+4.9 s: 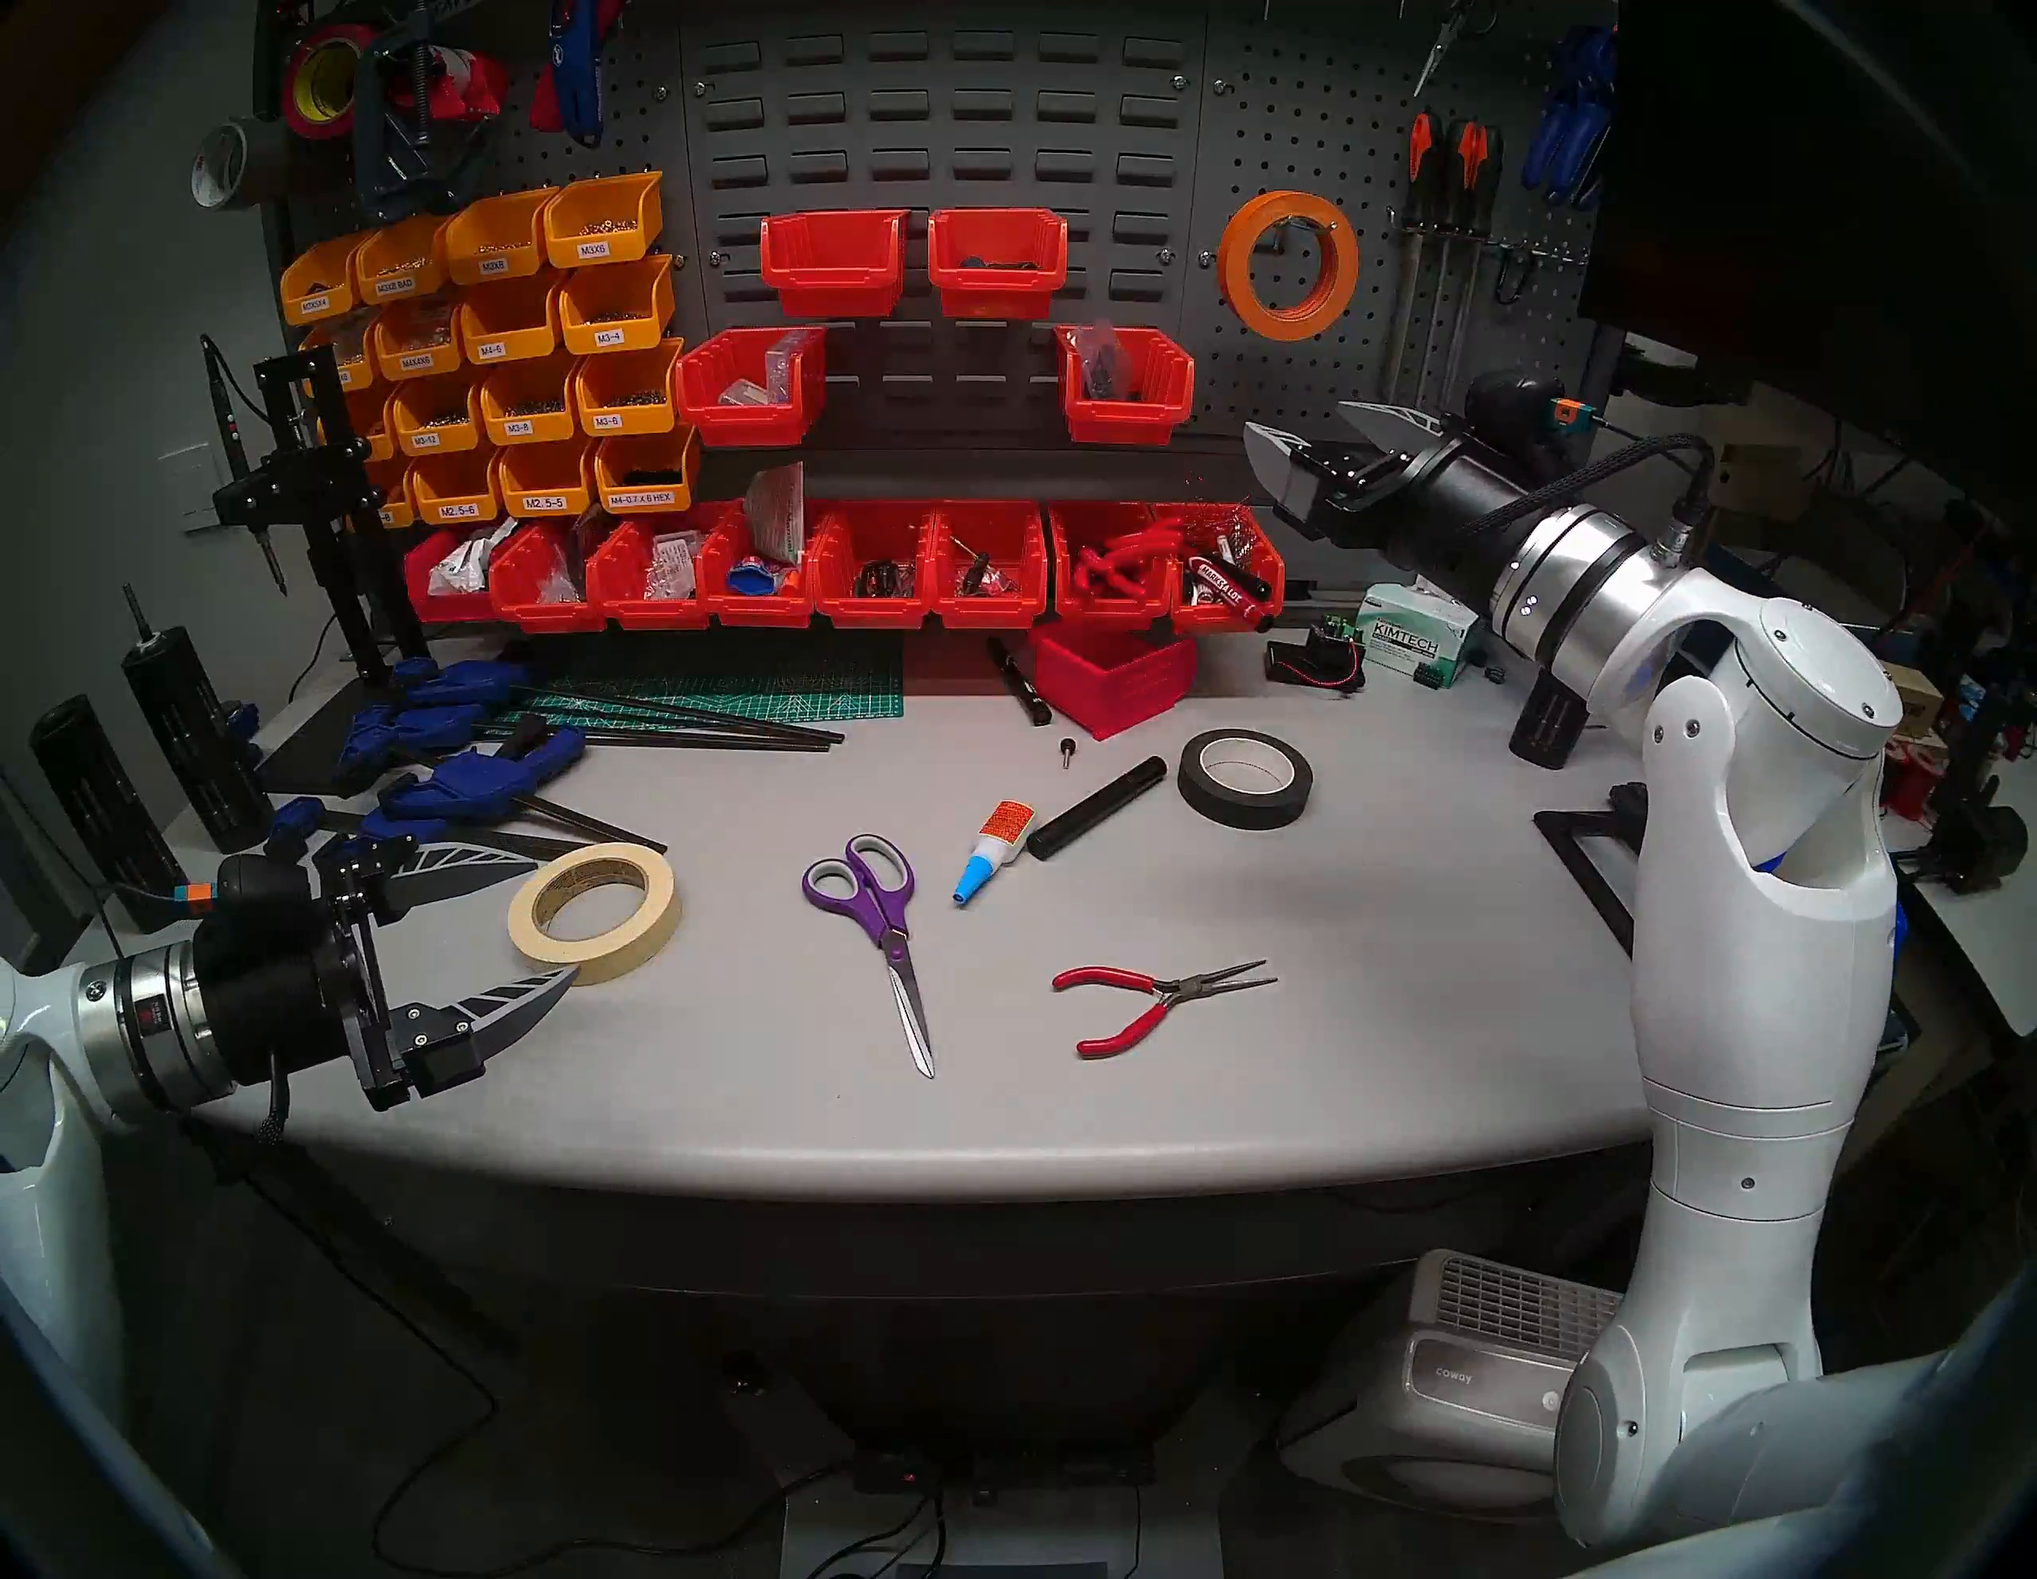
beige masking tape roll: (592, 914) (592, 914) (592, 914) (592, 914) (592, 914) (592, 914) (584, 910) (598, 882) (630, 802) (630, 630) (713, 513)
robot's left gripper: (466, 884)/(501, 989) (484, 880)/(520, 973) (521, 890)/(545, 987) (520, 889)/(546, 981) (523, 890)/(542, 985) (537, 913)/(548, 1012) (547, 930)/(551, 969) (563, 903)/(564, 921) (592, 848)/(593, 868) (607, 687)/(614, 707) (701, 585)/(710, 606)
robot's right gripper: (1395, 444)/(1307, 466) (1405, 457)/(1316, 474) (1410, 458)/(1320, 473) (1422, 458)/(1332, 473) (1431, 457)/(1340, 471) (1439, 448)/(1348, 461) (1442, 445)/(1350, 458) (1436, 455)/(1346, 467) (1413, 465)/(1324, 477) (1399, 467)/(1309, 479) (1367, 466)/(1279, 477)

